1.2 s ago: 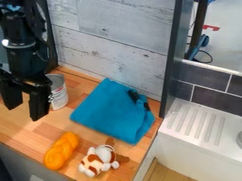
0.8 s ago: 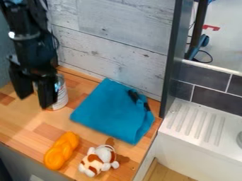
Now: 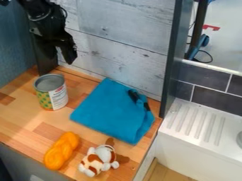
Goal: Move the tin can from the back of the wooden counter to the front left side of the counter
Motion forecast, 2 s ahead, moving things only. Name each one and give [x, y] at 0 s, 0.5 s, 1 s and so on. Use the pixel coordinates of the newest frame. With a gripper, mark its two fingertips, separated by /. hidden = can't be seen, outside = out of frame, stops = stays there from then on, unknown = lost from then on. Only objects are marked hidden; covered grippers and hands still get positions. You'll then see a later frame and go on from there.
tin can: [51, 92] [49, 94] [36, 103] [23, 113] [11, 122]
black robot gripper: [51, 58]/[71, 62] [49, 67]/[69, 71] [37, 76]/[56, 80] [24, 86]/[44, 90] [12, 95]/[31, 99]

